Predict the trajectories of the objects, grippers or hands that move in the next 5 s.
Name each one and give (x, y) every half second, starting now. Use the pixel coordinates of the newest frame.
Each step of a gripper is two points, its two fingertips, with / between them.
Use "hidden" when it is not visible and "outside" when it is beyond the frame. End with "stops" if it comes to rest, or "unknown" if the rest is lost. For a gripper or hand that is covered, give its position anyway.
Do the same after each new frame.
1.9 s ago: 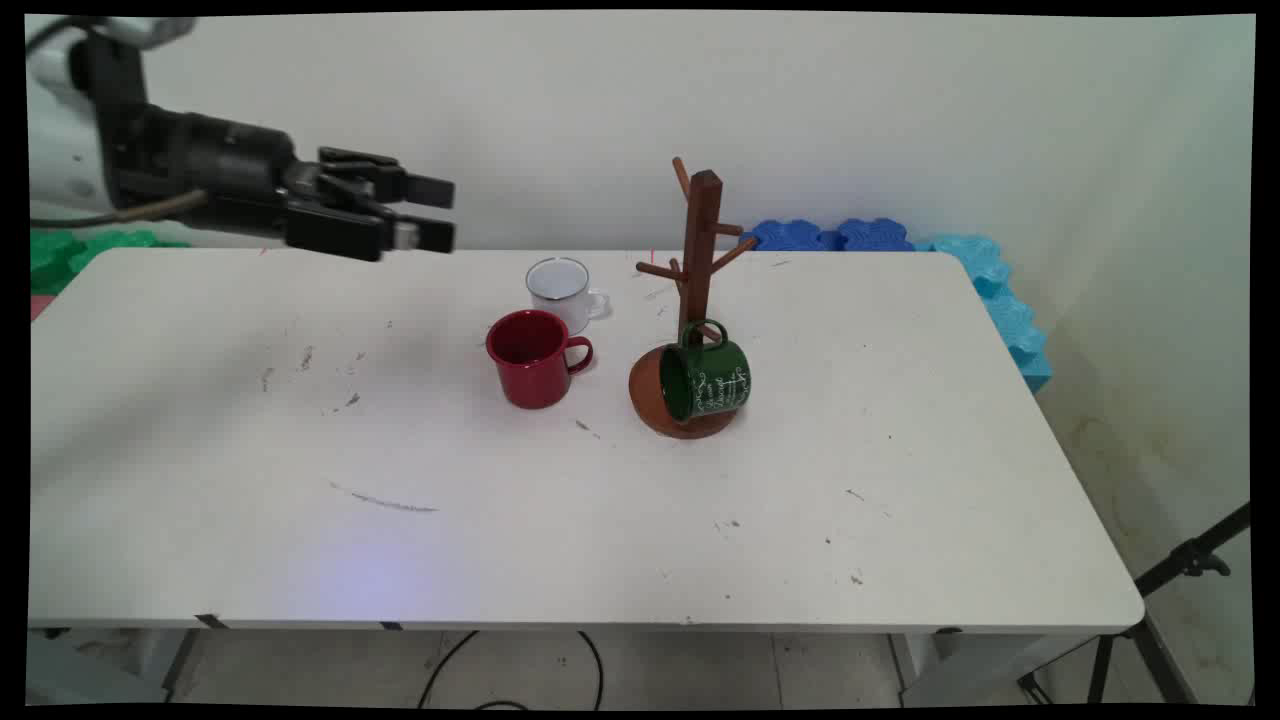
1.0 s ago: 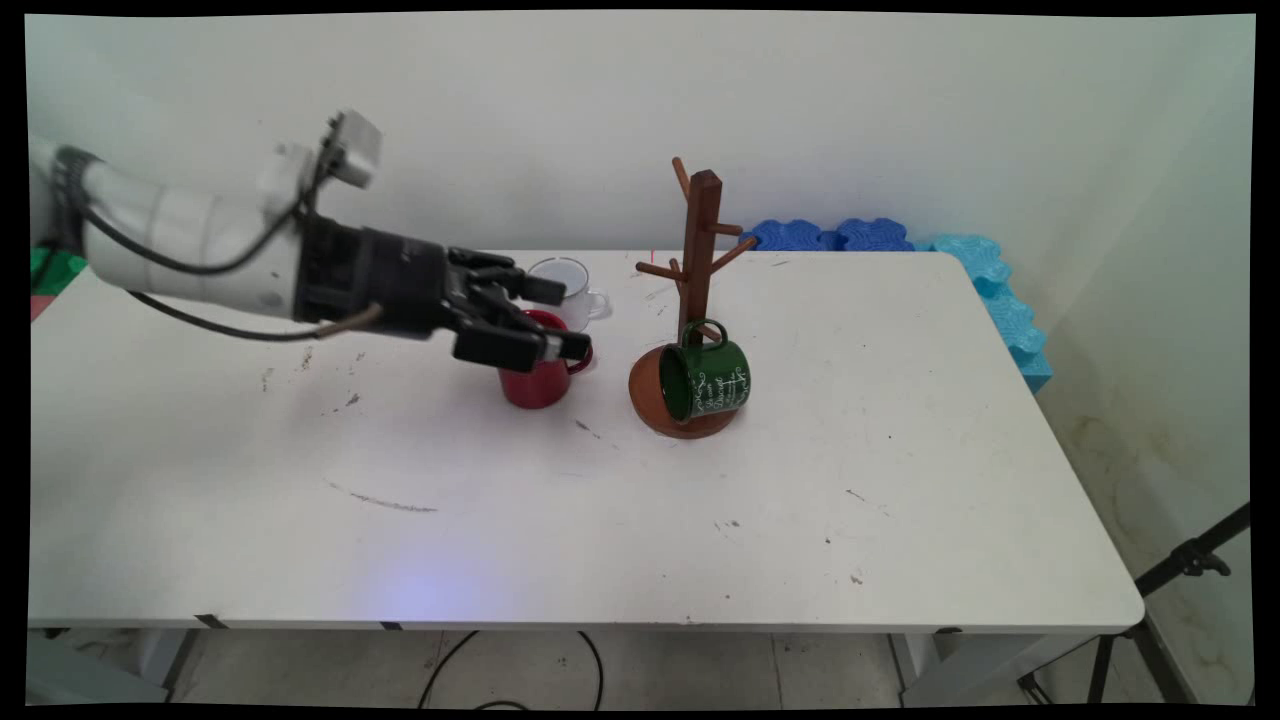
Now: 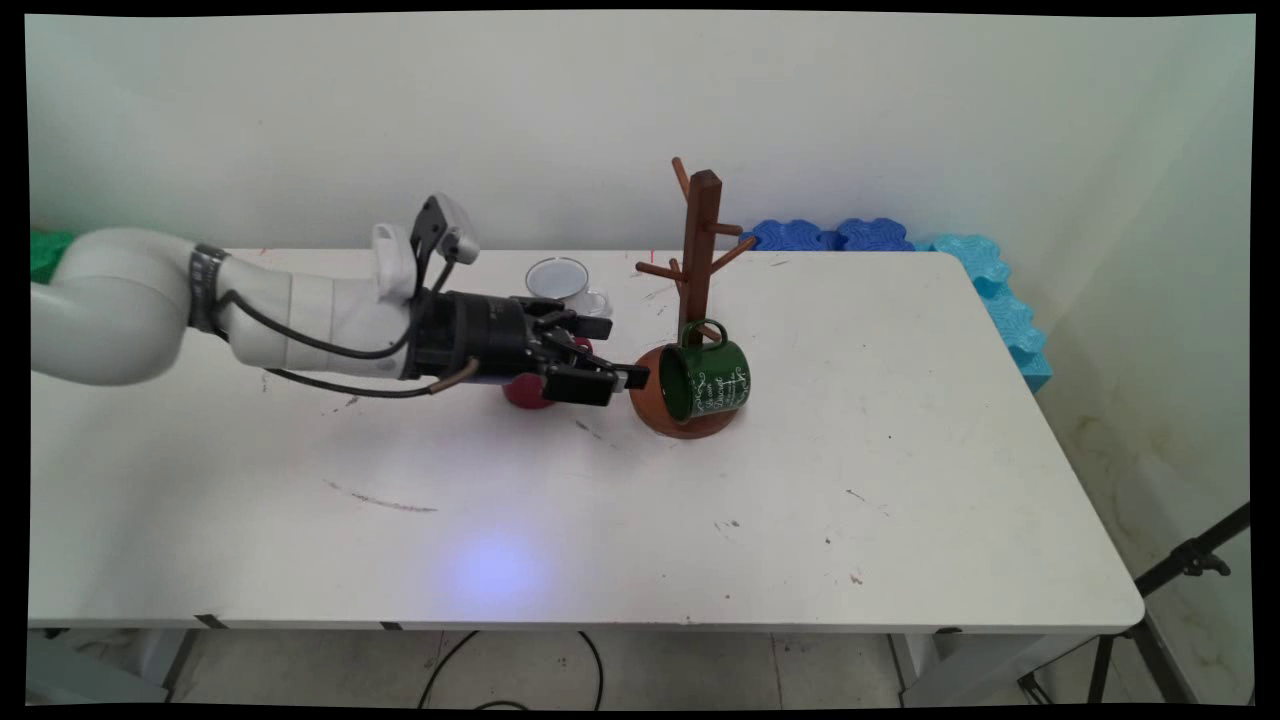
green patterned mug: (706, 376) (706, 376) (706, 376) (706, 376) (706, 376) (706, 376) (706, 376) (715, 373) (727, 368) (734, 367) (738, 369)
black two-finger gripper: (646, 378)/(610, 328) (661, 383)/(622, 335) (670, 394)/(630, 344) (680, 406)/(640, 356) (699, 417)/(657, 367) (718, 422)/(678, 372) (733, 420)/(692, 372) (735, 412)/(706, 378) (734, 402)/(720, 385) (736, 401)/(728, 391) (739, 406)/(731, 396)

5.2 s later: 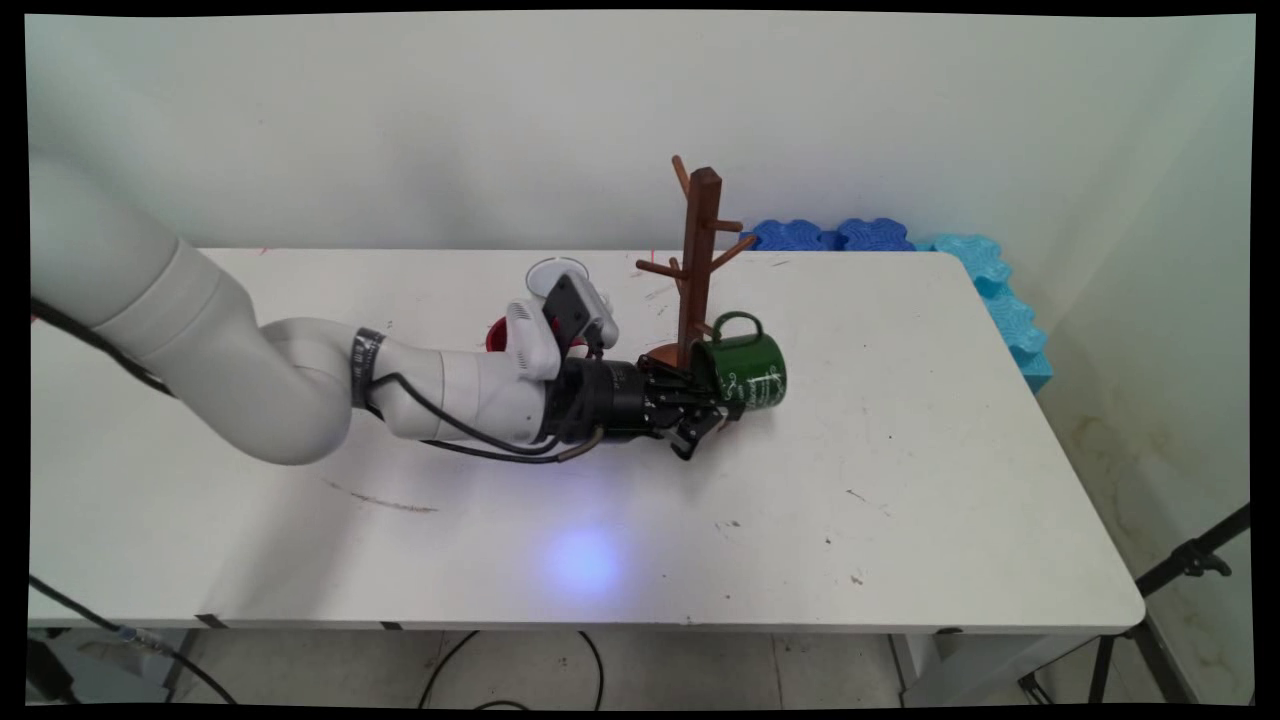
green patterned mug: (740, 370) (737, 393) (712, 400) (657, 395) (616, 394) (586, 422) (543, 432) (510, 430) (506, 427) (510, 428) (524, 433)
black two-finger gripper: (740, 408)/(732, 398) (729, 428)/(723, 416) (704, 434)/(698, 421) (647, 429)/(643, 417) (604, 427)/(600, 415) (570, 455)/(569, 442) (523, 466)/(523, 452) (492, 464)/(494, 450) (489, 460)/(491, 446) (495, 460)/(496, 446) (509, 464)/(510, 450)

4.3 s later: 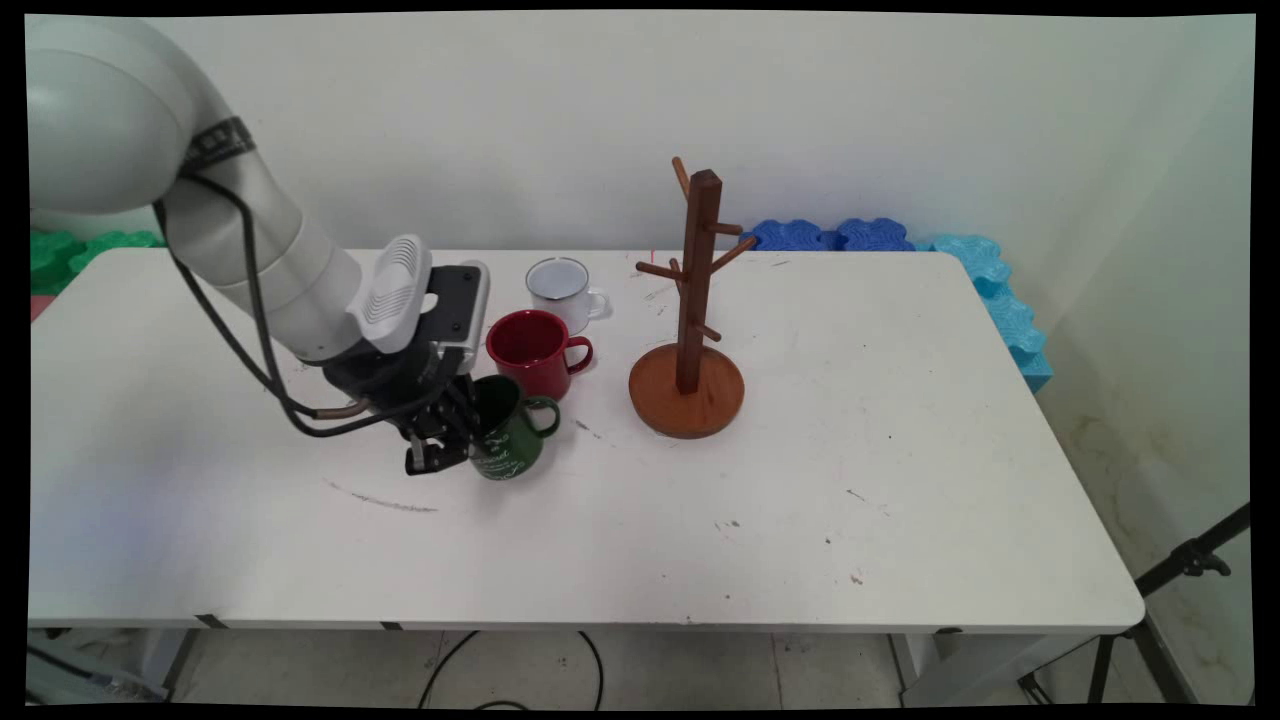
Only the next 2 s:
green patterned mug: (504, 426) (518, 431) (531, 436) (543, 441) (546, 447)
black two-finger gripper: (488, 458)/(490, 444) (502, 462)/(504, 448) (517, 467)/(517, 453) (529, 475)/(529, 454) (532, 499)/(533, 445)

